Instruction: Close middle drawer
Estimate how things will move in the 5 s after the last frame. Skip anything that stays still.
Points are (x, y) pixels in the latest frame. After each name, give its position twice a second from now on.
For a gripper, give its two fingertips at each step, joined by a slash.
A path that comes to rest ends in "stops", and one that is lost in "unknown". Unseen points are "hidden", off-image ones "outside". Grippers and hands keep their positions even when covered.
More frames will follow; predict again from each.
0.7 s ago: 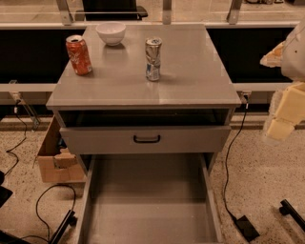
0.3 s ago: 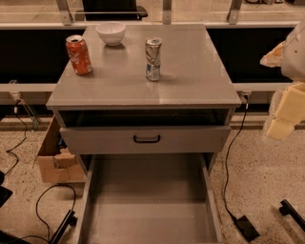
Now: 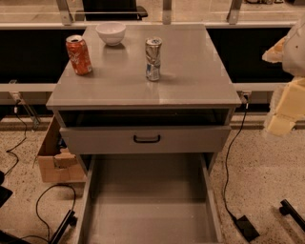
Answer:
robot gripper: (264, 58)/(272, 135) (277, 82)/(279, 173) (284, 123)/(284, 200) (286, 172)/(289, 222) (288, 222)/(293, 242) (256, 231)/(264, 242) outside outside outside outside outside

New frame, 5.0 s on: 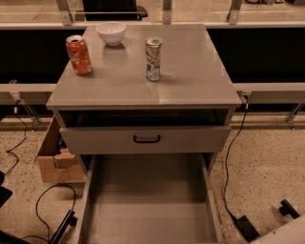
gray drawer with black handle: (148, 201) (148, 199) (148, 196) (148, 190) (148, 182) (148, 176) (148, 174) (147, 170) (147, 167) stops
robot gripper: outside outside outside (155, 242)/(165, 242) (157, 228)/(167, 232) (158, 214)/(170, 219) (159, 209)/(170, 215) (162, 205)/(173, 211) (167, 198)/(177, 203) (173, 193)/(183, 198) (183, 197)/(193, 201)

